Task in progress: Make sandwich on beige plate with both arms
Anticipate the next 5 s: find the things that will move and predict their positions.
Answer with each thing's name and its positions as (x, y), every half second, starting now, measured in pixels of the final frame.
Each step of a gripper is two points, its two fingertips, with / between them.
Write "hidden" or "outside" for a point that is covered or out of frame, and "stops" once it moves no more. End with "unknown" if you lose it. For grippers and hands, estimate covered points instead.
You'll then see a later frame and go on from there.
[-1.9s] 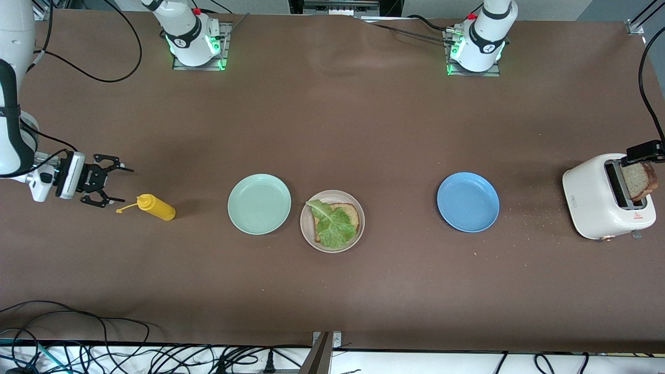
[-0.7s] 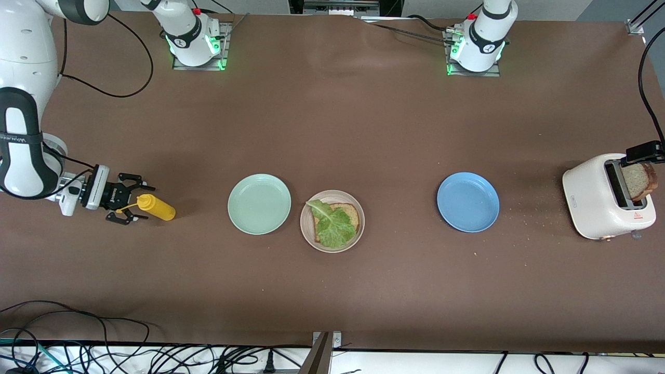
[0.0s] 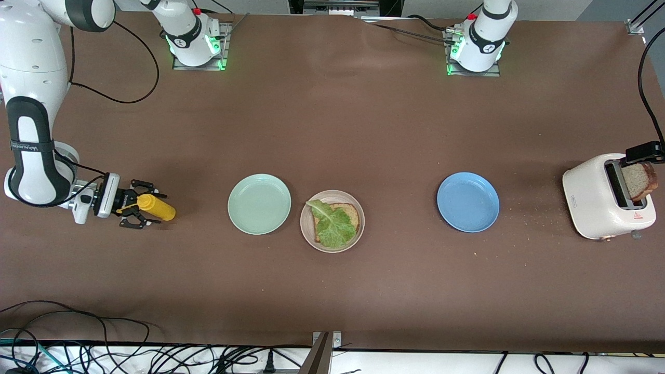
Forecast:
yellow mustard bottle: (156, 207) (164, 214) (187, 229) (215, 233) (238, 222) (262, 211) (269, 204) (274, 203) (268, 206) (234, 211) (190, 218)
robot's left gripper: (621, 164)/(663, 167) (621, 164)/(663, 167) (621, 165)/(663, 168) (621, 165)/(662, 168) (620, 165)/(662, 168) (621, 165)/(663, 168) (623, 168)/(664, 170) (630, 183)/outside (649, 184)/outside (636, 186)/outside (639, 185)/(656, 183)
robot's right gripper: (161, 221)/(166, 198) (175, 224)/(177, 214) (192, 238)/(194, 228) (209, 239)/(211, 230) (234, 232)/(236, 225) (252, 215)/(254, 209) (257, 207)/(257, 202) (259, 207)/(260, 202) (257, 209)/(258, 204) (227, 214)/(228, 209) (171, 218)/(174, 212)

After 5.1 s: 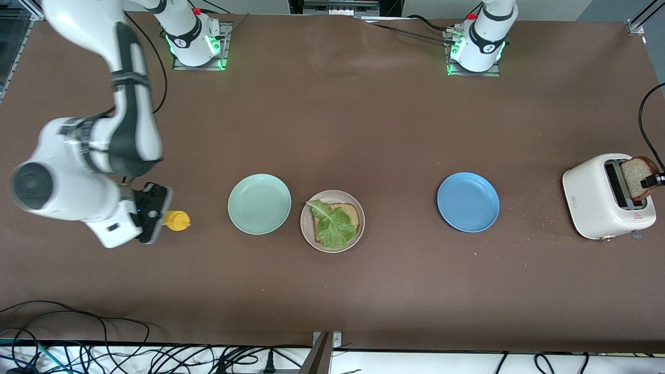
yellow mustard bottle: (178, 220) (133, 206) (137, 192) (146, 192) stops
slice of brown bread: (639, 178) (642, 178) (629, 176) (563, 184) (469, 189) (388, 202) (348, 218) (330, 222) stops
robot's left gripper: (641, 185)/(653, 184) (648, 183)/(653, 182) (641, 180)/(645, 180) (577, 188)/(580, 188) (478, 196)/(480, 196) (399, 209)/(400, 209) (357, 223)/(359, 222) (339, 226)/(341, 225) (332, 223)/(334, 223) (337, 222)/(342, 222) (341, 226)/(358, 224)
robot's right gripper: (161, 218)/(164, 212) (139, 206)/(140, 200) (148, 195)/(148, 189) (157, 196)/(158, 190) (160, 196)/(160, 190) (158, 204)/(159, 184) (142, 205)/(145, 179) (97, 210)/(103, 182) (50, 204)/(60, 176) (31, 181)/(57, 164) (16, 133)/(50, 134)

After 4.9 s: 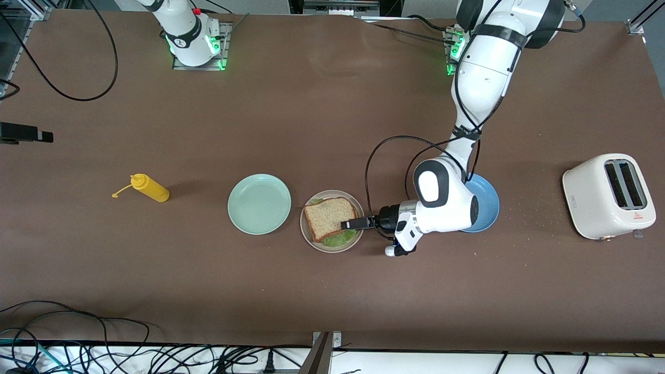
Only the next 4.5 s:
robot's left gripper: (340, 225)/(356, 223) (360, 235)/(379, 231) (413, 230)/(437, 227) (486, 223)/(515, 221) (515, 207)/(547, 209) (501, 200)/(531, 201) (499, 183)/(528, 185) (510, 161)/(542, 164) (534, 142)/(571, 146) (561, 128)/(603, 132)
robot's right gripper: (20, 140)/(52, 138) (20, 125)/(61, 131) (32, 130)/(71, 135) (44, 126)/(83, 129) (53, 129)/(91, 132) stops

